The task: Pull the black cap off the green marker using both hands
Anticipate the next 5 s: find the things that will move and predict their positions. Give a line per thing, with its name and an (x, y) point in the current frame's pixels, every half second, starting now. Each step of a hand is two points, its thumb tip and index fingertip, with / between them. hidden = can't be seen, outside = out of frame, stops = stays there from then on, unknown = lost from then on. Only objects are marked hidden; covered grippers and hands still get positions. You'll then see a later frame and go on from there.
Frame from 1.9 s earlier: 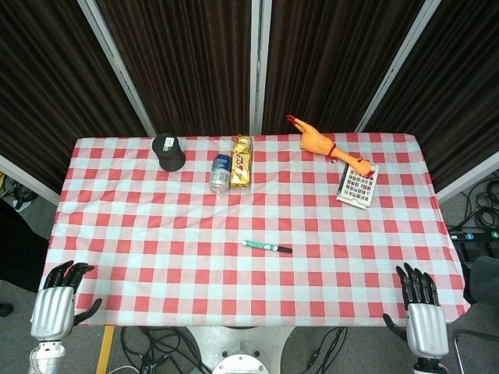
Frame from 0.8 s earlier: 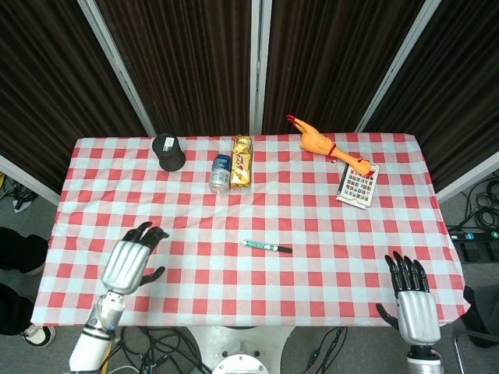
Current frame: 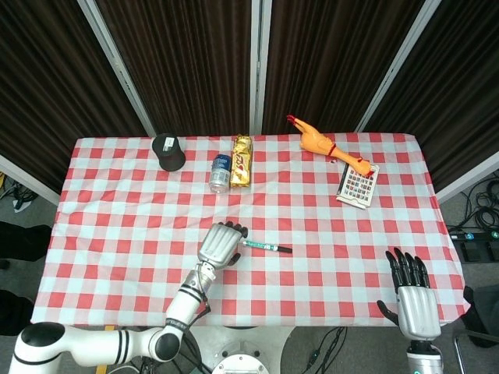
green marker: (263, 245) (263, 245) (263, 245) (263, 245) (263, 245) (262, 246) (262, 241) (268, 239) (274, 245) stops
black marker cap: (285, 249) (285, 249) (285, 249) (285, 249) (285, 249) (284, 249) (284, 241) (292, 237) (298, 243) stops
left robot hand: (239, 255)/(246, 235) (251, 250)/(260, 231) (254, 249)/(261, 230) (255, 249)/(262, 230) (255, 249)/(261, 232) (254, 249)/(260, 233) (252, 244)/(259, 229) (256, 245)/(264, 228) (261, 250)/(269, 231) stops
right robot hand: (378, 301)/(387, 252) (380, 302)/(390, 252) (381, 301)/(392, 252) (382, 300)/(393, 251) (384, 300)/(396, 251) (385, 300)/(398, 251) (383, 298)/(395, 249) (367, 268)/(367, 240) (338, 245)/(334, 232) (318, 252)/(306, 228) (310, 253)/(301, 233)

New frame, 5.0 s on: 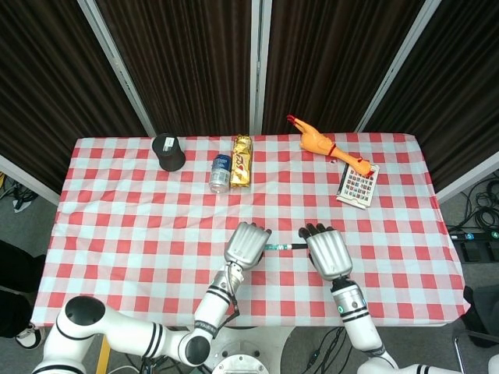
green marker: (275, 247) (275, 247) (275, 248) (275, 248) (275, 249) (275, 249) (277, 250) (267, 247) (254, 239) (249, 238) (247, 237)
black marker cap: (299, 246) (300, 246) (301, 246) (301, 247) (301, 248) (301, 249) hidden hidden hidden hidden (308, 233)
left robot hand: (263, 252)/(271, 233) (263, 252)/(271, 233) (264, 253)/(271, 233) (264, 253)/(271, 234) (264, 253)/(271, 234) (264, 255)/(271, 235) (264, 255)/(271, 236) (254, 252)/(260, 233) (240, 247)/(245, 227) (235, 245)/(239, 226) (233, 244)/(237, 225)
right robot hand: (310, 253)/(300, 233) (304, 251)/(297, 235) (300, 251)/(294, 237) (298, 252)/(293, 239) (298, 252)/(293, 240) (298, 253)/(294, 242) (300, 252)/(297, 242) (310, 248)/(307, 238) (313, 241)/(310, 232) (303, 238)/(300, 229) (306, 243)/(299, 222)

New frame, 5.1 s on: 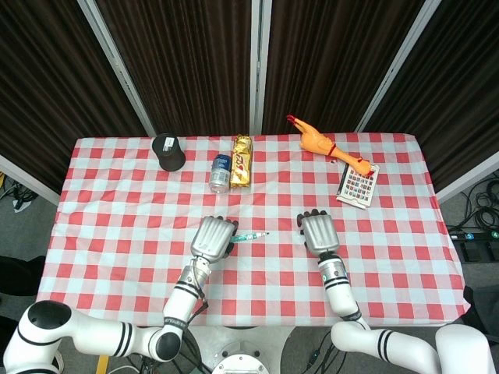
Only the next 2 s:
green marker: (247, 237) (249, 237) (245, 234) (237, 233) (237, 232)
left robot hand: (232, 244)/(237, 225) (235, 243)/(240, 224) (231, 242)/(238, 222) (205, 244)/(210, 219) (158, 247)/(155, 215)
right robot hand: (306, 244)/(299, 221) (331, 245)/(327, 215) (352, 257)/(352, 223) (357, 269)/(359, 232) (370, 283)/(372, 239)

